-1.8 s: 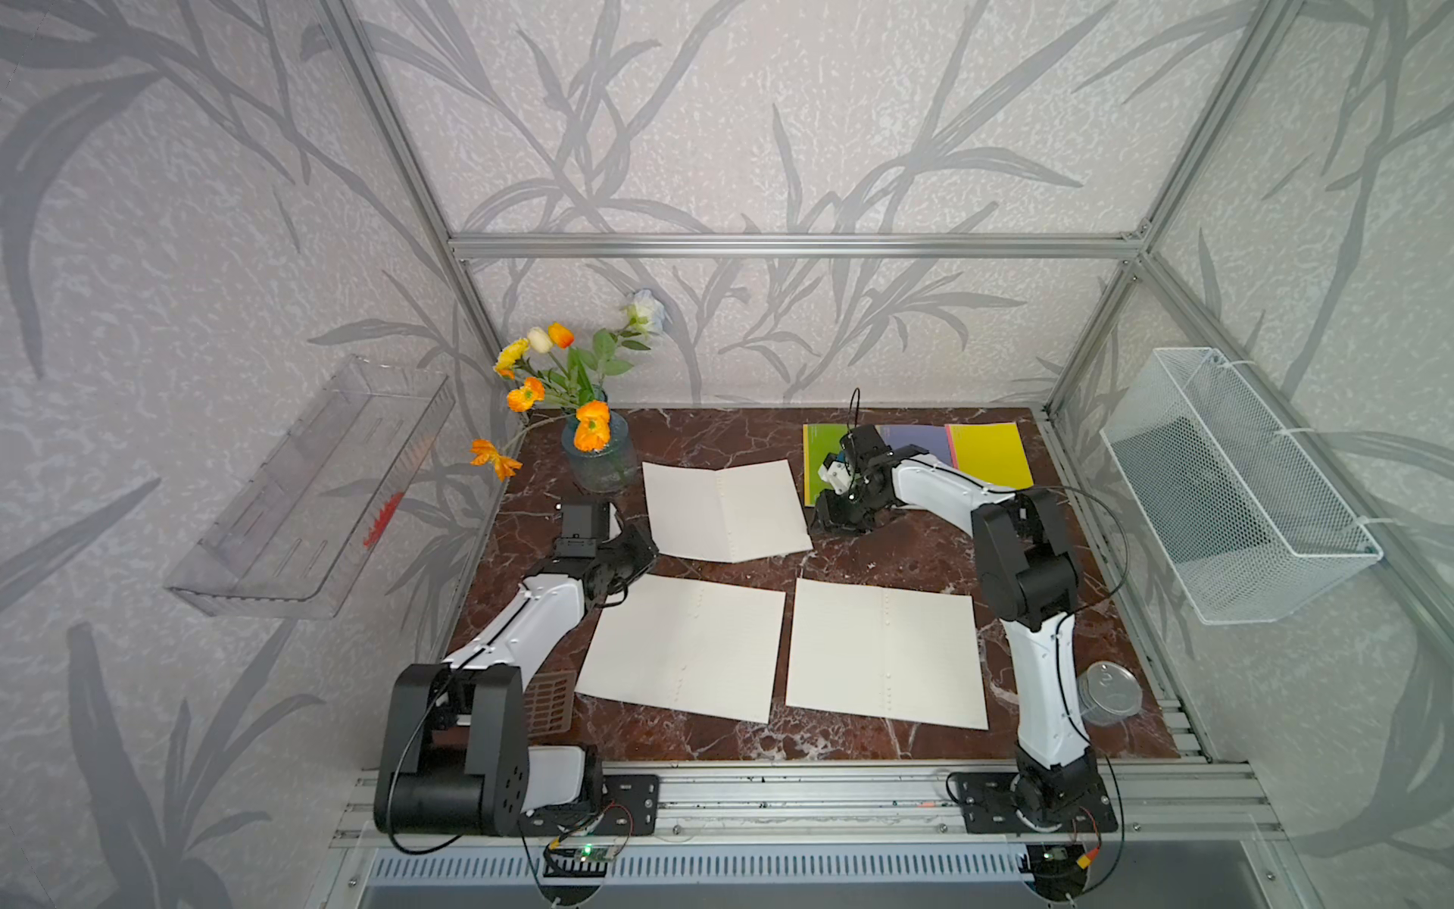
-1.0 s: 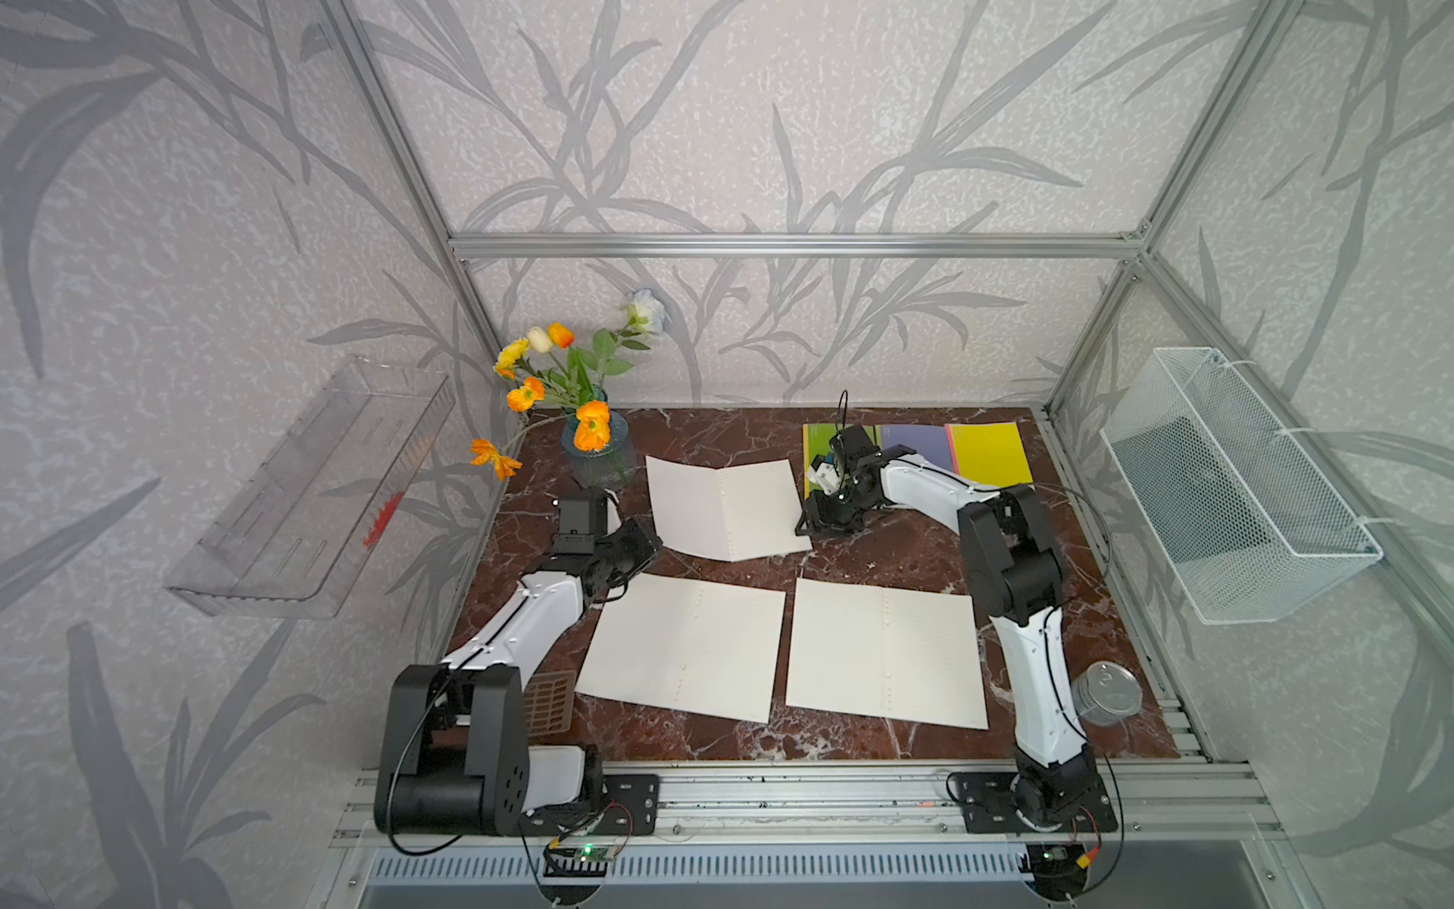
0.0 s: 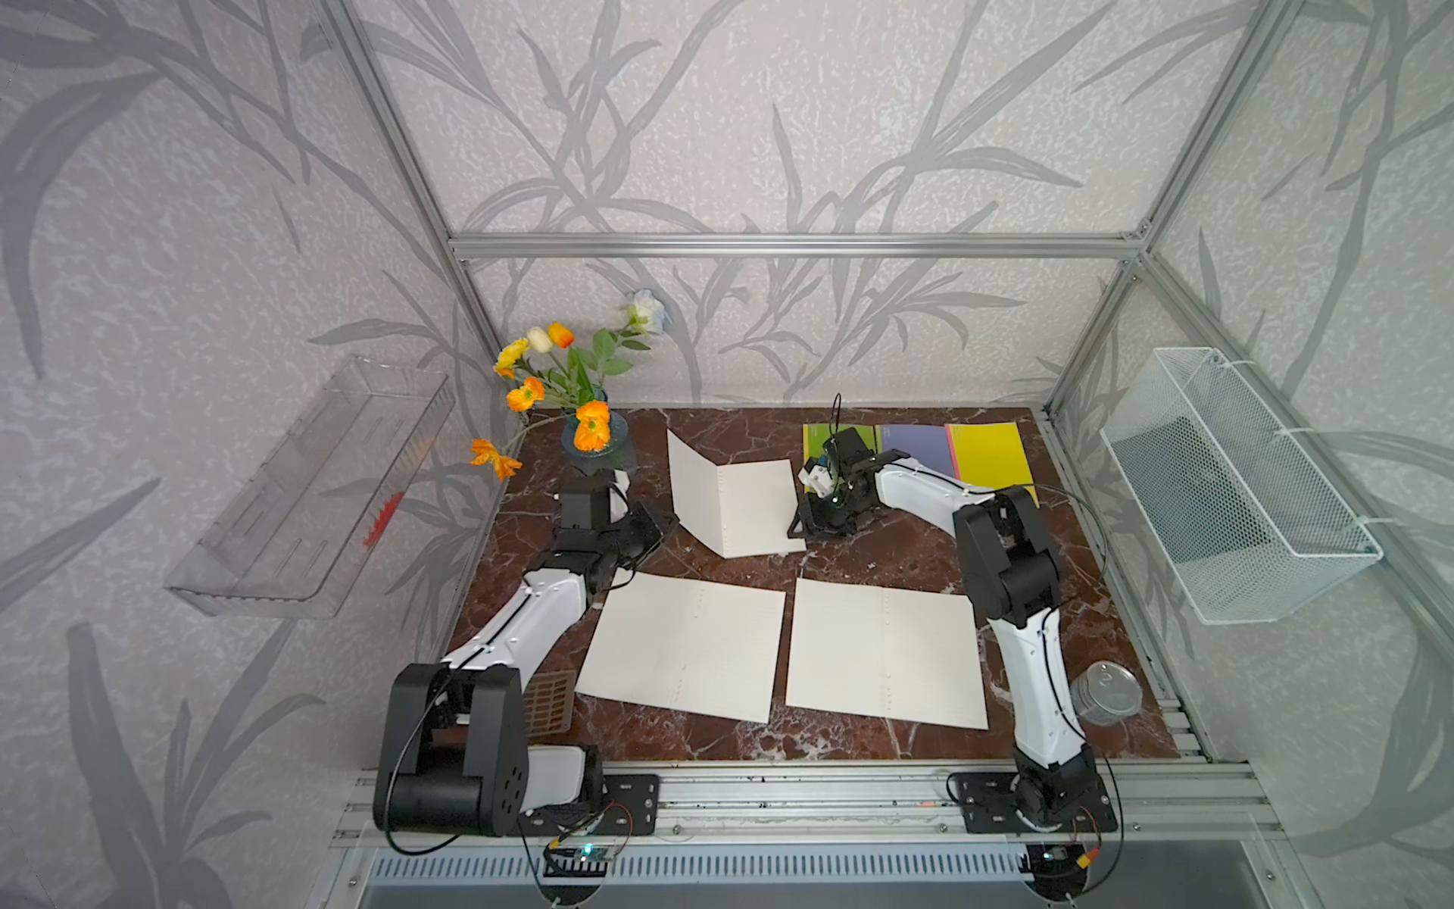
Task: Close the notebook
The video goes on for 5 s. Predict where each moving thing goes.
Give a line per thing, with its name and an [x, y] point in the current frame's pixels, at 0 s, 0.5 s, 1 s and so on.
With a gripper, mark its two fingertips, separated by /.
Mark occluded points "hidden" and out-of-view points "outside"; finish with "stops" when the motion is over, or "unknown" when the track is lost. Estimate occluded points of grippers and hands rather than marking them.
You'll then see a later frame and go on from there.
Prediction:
robot's left gripper: [677, 520]/[677, 519] [702, 513]/[702, 512] [729, 513]/[729, 512] [745, 511]/[745, 510] [755, 511]/[757, 509] [739, 523]/[753, 513] [726, 543]/[742, 533] [718, 550]/[735, 539] [717, 554]/[735, 543] [718, 554]/[735, 543] [717, 543]/[733, 532]

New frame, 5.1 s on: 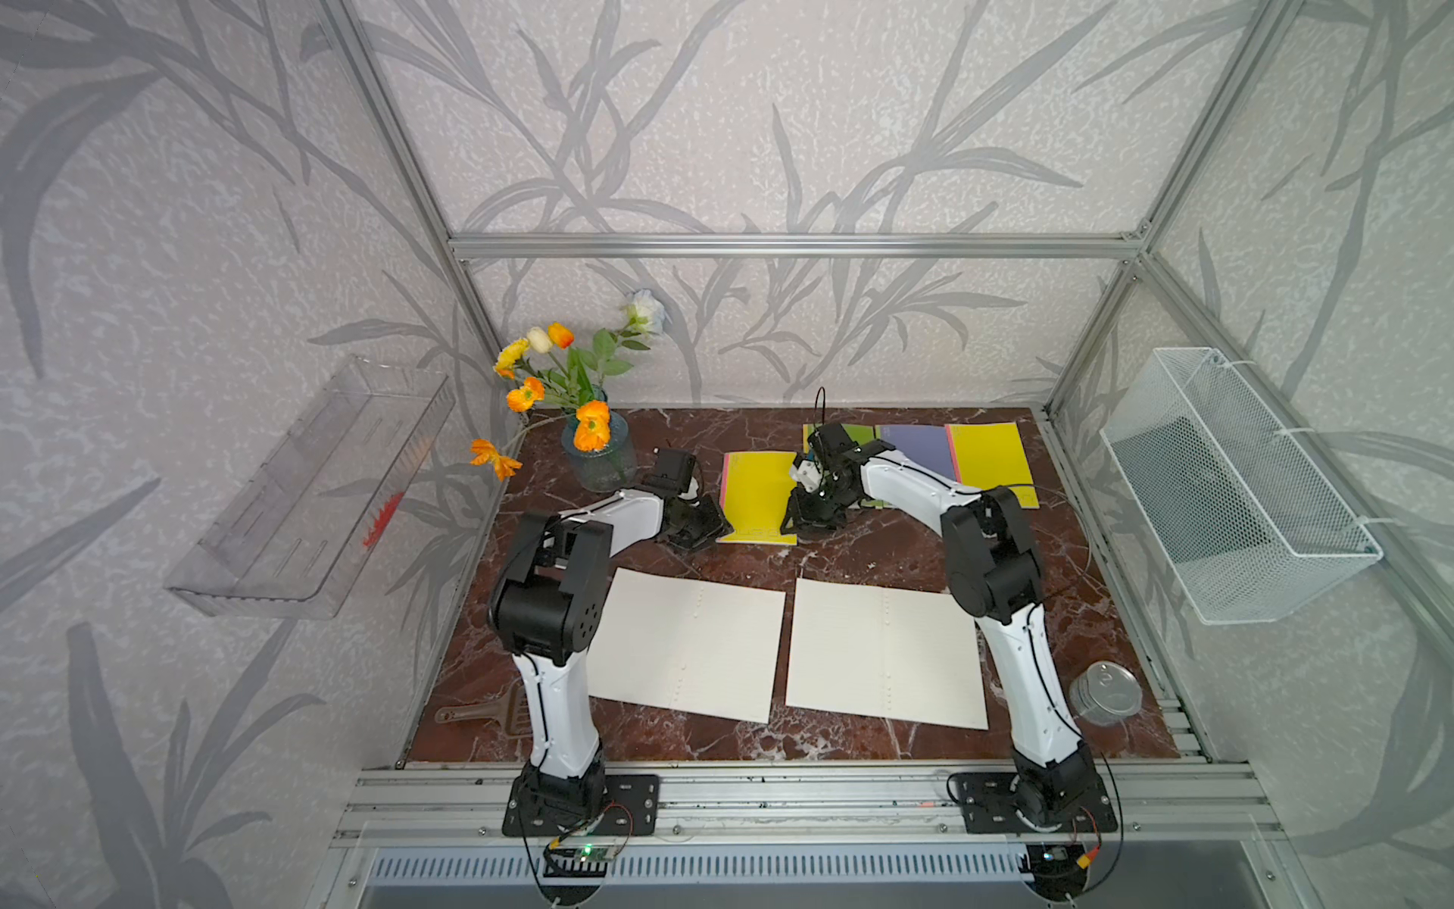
yellow notebook with pink spine: [757, 498] [766, 486] [766, 484] [767, 481] stops
robot's left gripper: [716, 540]/[732, 529] [725, 527]/[740, 517] [727, 524]/[742, 513] [728, 519]/[742, 508] [720, 513]/[735, 502] [736, 494]/[757, 488] [751, 504]/[773, 500] [754, 523]/[776, 521] [753, 534]/[775, 532] [759, 525]/[781, 524] [767, 513]/[788, 511]
robot's right gripper: [780, 531]/[795, 533] [776, 518]/[791, 520] [772, 509]/[787, 510] [771, 503]/[787, 504] [764, 497]/[781, 499] [775, 483]/[792, 485] [851, 494]/[870, 500] [856, 508]/[874, 514] stops

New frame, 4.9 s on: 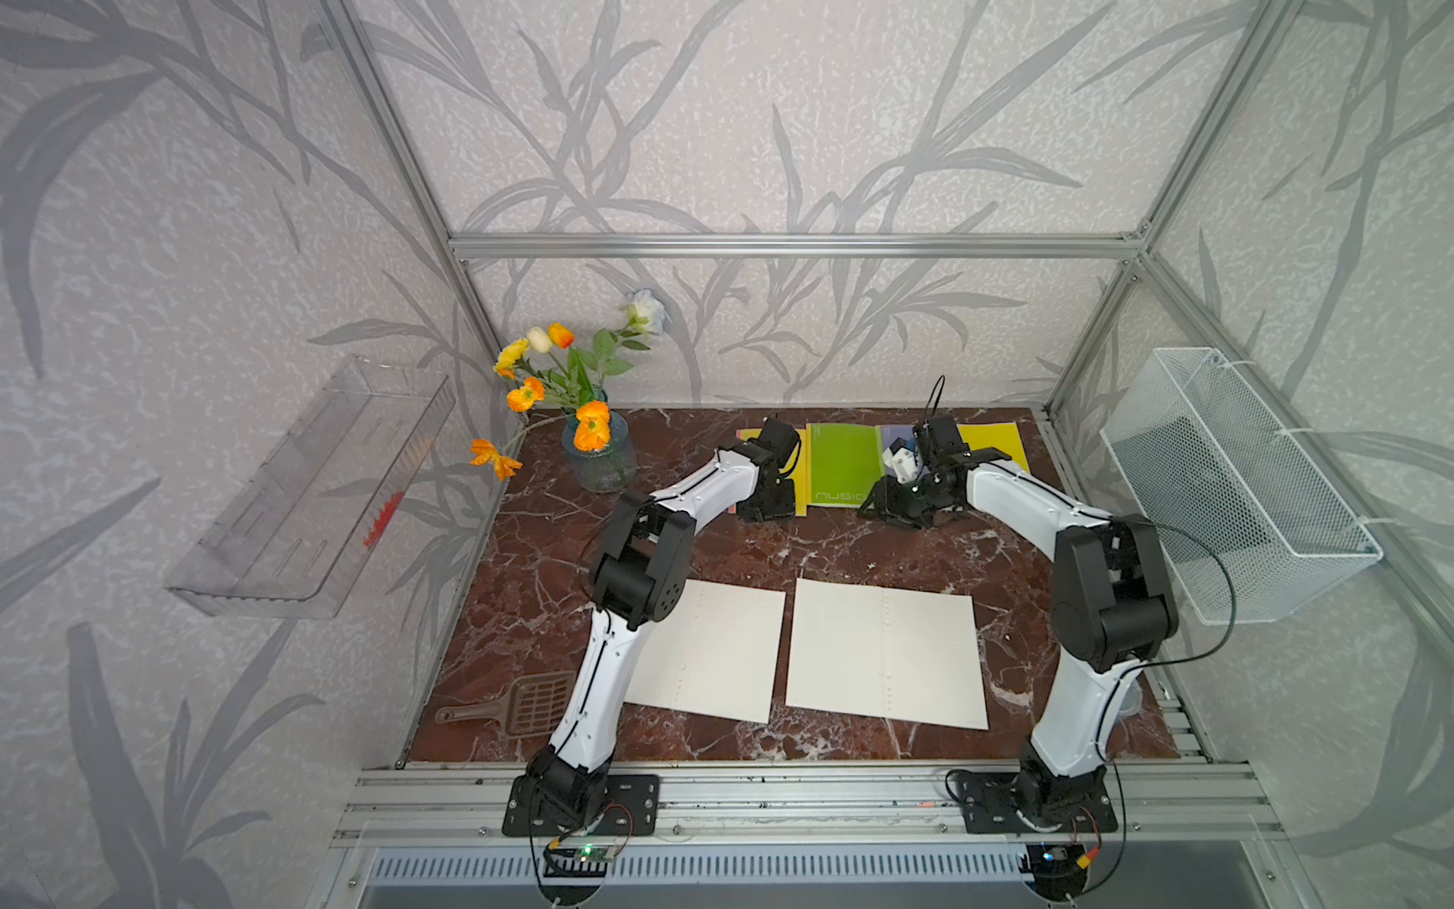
green notebook with white pages: [886, 652] [886, 652] [886, 652] [886, 652] [883, 648] [880, 641] [871, 611] stops
robot's left gripper: [765, 517]/[786, 515] [768, 509]/[789, 508] [752, 515]/[774, 514] [744, 556]/[767, 554] [758, 566]/[781, 564] [759, 582]/[783, 580] [761, 589]/[784, 586] [764, 590]/[787, 587] [772, 580]/[795, 578] stops
robot's right gripper: [859, 514]/[877, 520] [860, 521]/[877, 527] [874, 546]/[893, 552] [878, 620]/[900, 621] [883, 635]/[908, 636] [874, 627]/[900, 629] [869, 596]/[893, 599] stops

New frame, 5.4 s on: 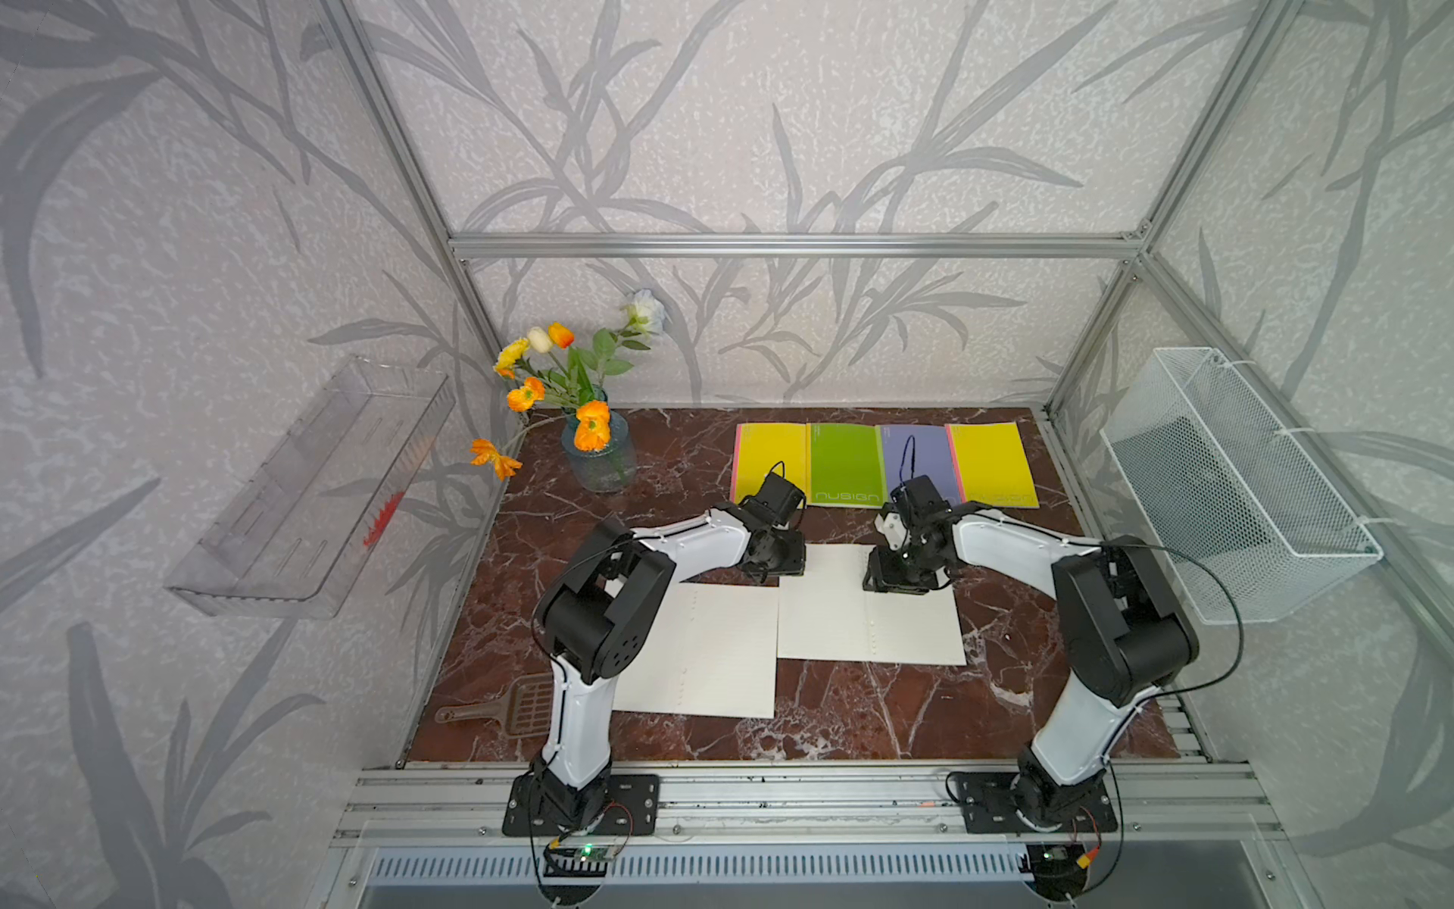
robot's left gripper: [782, 566]/[804, 566] [784, 565]/[805, 563] [798, 550]/[820, 548] [809, 553]/[823, 550] [808, 561]/[812, 560] [782, 566]/[784, 566] [763, 579]/[779, 576] [769, 574]/[787, 570] stops
robot's right gripper: [866, 587]/[889, 589] [866, 587]/[889, 589] [866, 587]/[889, 589] [866, 587]/[889, 589] [870, 588]/[893, 590] [883, 581]/[908, 583] [893, 585]/[918, 587] [884, 596]/[904, 597] stops

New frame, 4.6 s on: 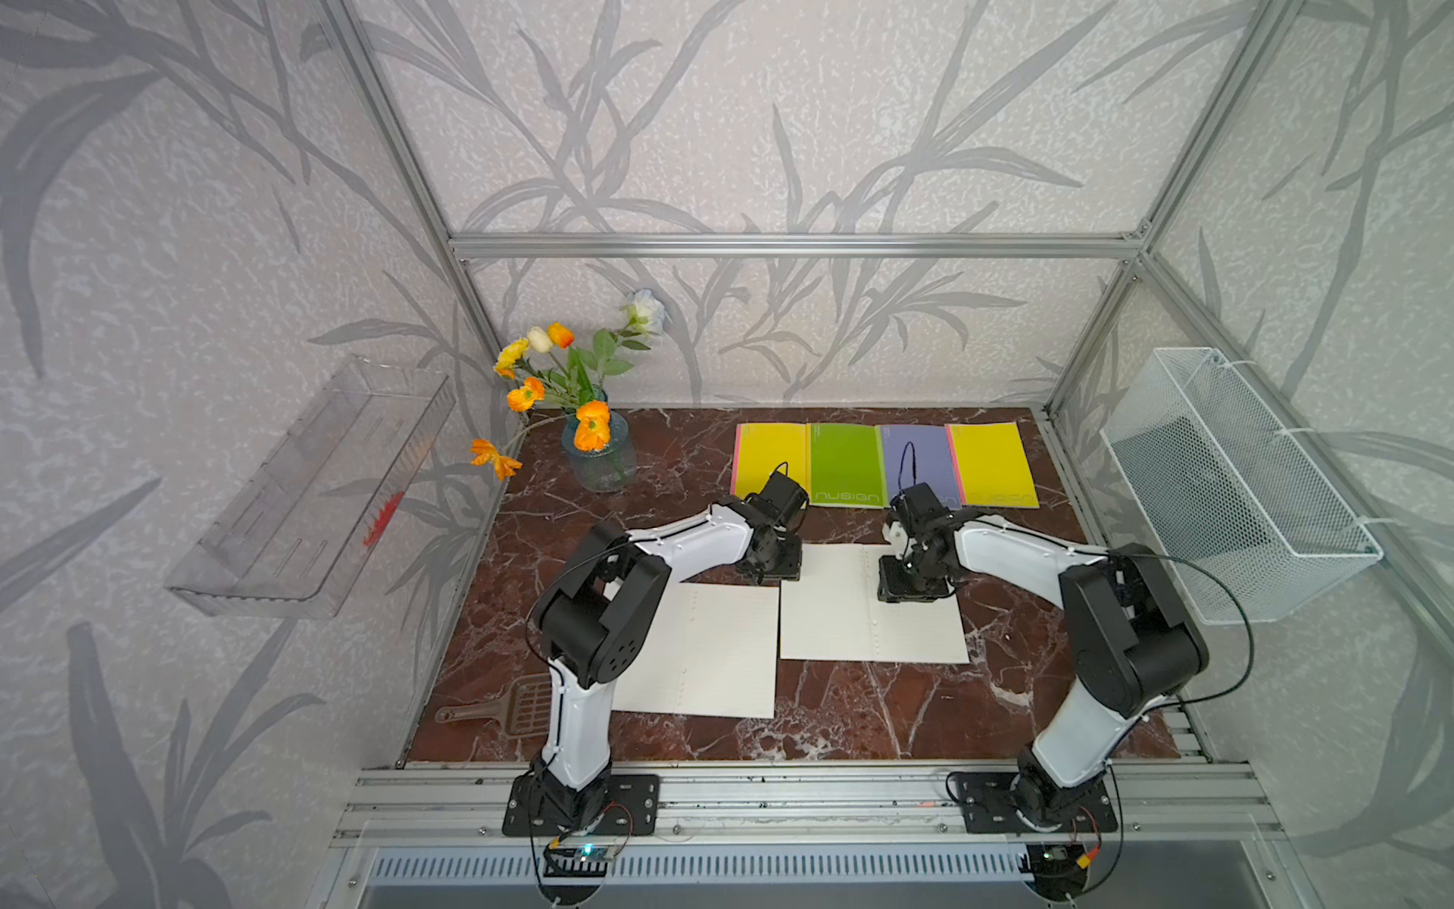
green notebook with white pages: [870, 602] [870, 602] [870, 602] [871, 601] [875, 600] [876, 599] [875, 598] [854, 598] [832, 594] stops
robot's left gripper: [769, 570]/[796, 571] [777, 571]/[804, 574] [783, 570]/[811, 574] [788, 566]/[815, 569] [804, 558]/[832, 559] [816, 555]/[834, 555] [813, 569]/[814, 569] [791, 572]/[792, 572] [761, 566]/[762, 566] stops

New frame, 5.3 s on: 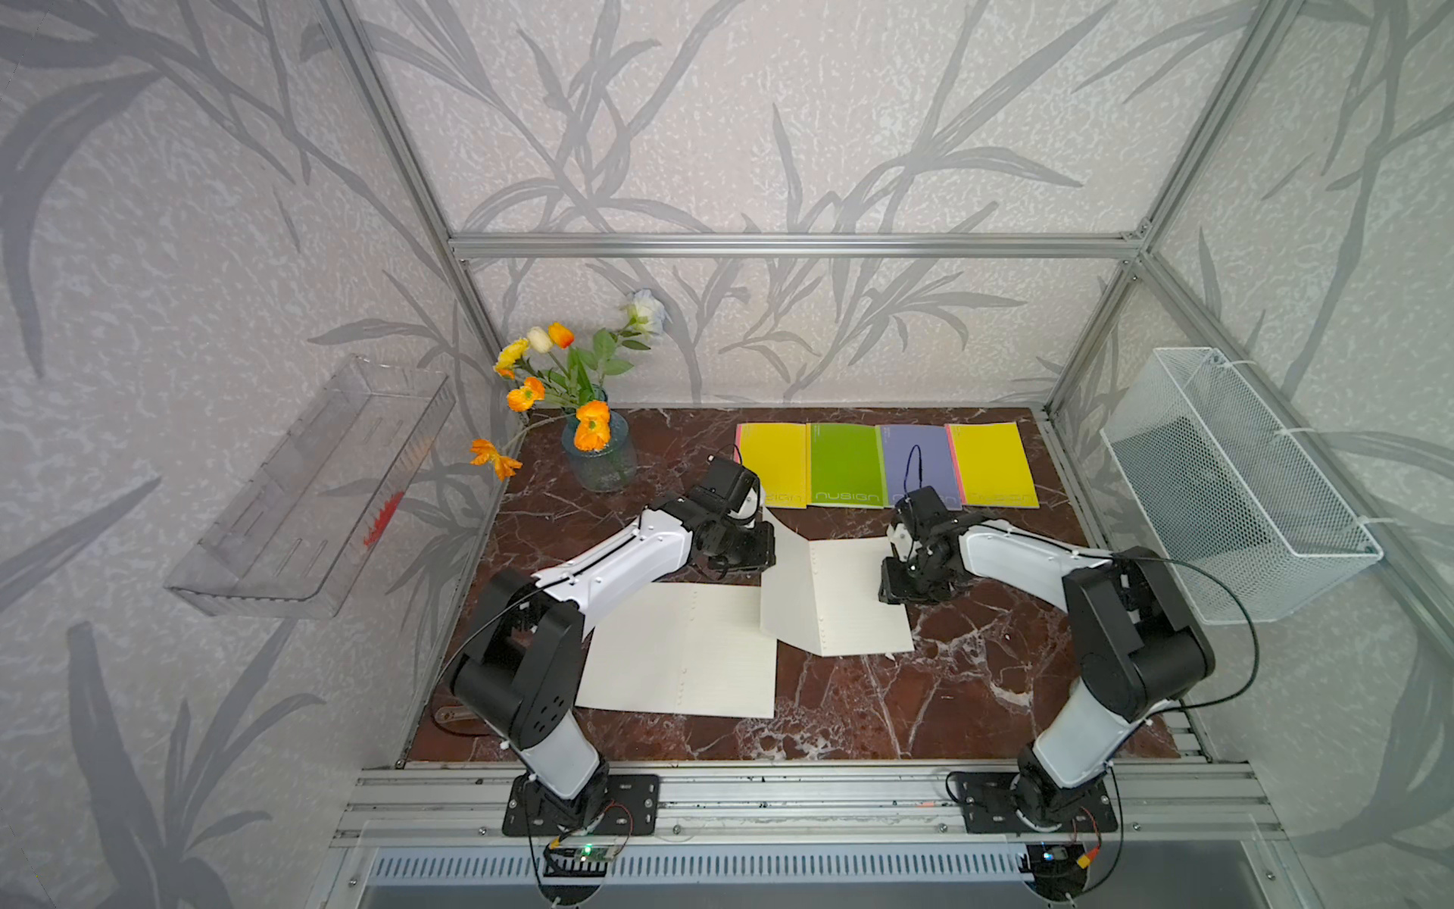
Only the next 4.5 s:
robot's left gripper: [771, 562]/[775, 562] [796, 554]/[806, 553] [839, 541]/[853, 540] [856, 536]/[869, 535] [876, 538]/[888, 536] [855, 545]/[869, 545] [799, 589]/[817, 589] [796, 608]/[816, 607] [806, 607]/[825, 606] [812, 610]/[830, 609]
robot's right gripper: [880, 599]/[902, 600] [878, 599]/[900, 599] [888, 586]/[911, 588] [907, 573]/[932, 576] [912, 577]/[938, 579] [910, 576]/[937, 579] [887, 589]/[917, 590] [881, 596]/[910, 598] stops

